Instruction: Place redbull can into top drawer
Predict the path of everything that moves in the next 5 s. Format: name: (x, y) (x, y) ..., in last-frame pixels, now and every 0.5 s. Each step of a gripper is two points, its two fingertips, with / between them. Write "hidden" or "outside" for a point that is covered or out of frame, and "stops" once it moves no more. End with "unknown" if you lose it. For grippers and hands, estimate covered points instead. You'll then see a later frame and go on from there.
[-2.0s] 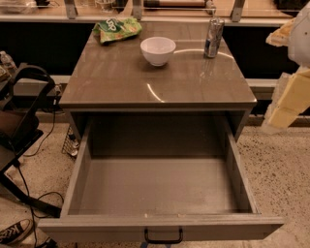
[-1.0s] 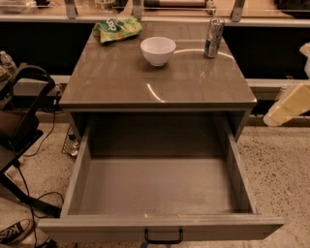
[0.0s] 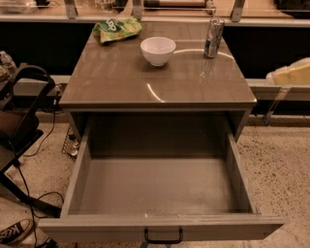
robot gripper: (269, 79)/(279, 72) (267, 71)/(275, 64) (253, 61)/(260, 56) (232, 47)/(233, 44) (218, 41)/(222, 36) (209, 41)/(214, 33) (203, 39)/(209, 29) (201, 36)/(209, 27) (199, 33)/(209, 24) (199, 30)/(209, 23) (200, 30)/(208, 23)

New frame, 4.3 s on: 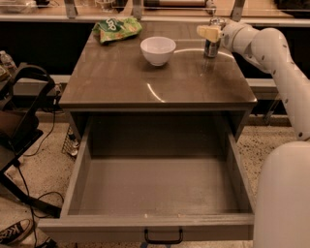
silver and blue Red Bull can: (214, 38) (213, 38) (212, 38) (211, 34) (220, 27) (230, 28) (240, 41) (257, 66) (268, 93) (267, 103) (234, 115)
robot gripper: (198, 31)/(209, 22) (200, 30)/(208, 23) (201, 30)/(207, 24) (202, 26)/(206, 20) (209, 18)/(213, 12) (218, 18)/(223, 12) (226, 31)/(232, 24) (242, 56)/(251, 47) (254, 83)/(264, 74) (253, 93)/(264, 84) (222, 108)/(231, 97)

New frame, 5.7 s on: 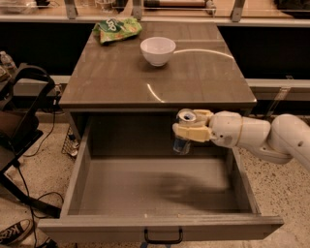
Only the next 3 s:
silver and blue Red Bull can: (184, 132) (165, 144) (158, 149) (147, 151) (137, 152) stops
robot gripper: (174, 128)/(180, 117) (155, 143)/(161, 130) (148, 148)/(155, 134) (135, 150)/(141, 136) (124, 152)/(130, 138) stops

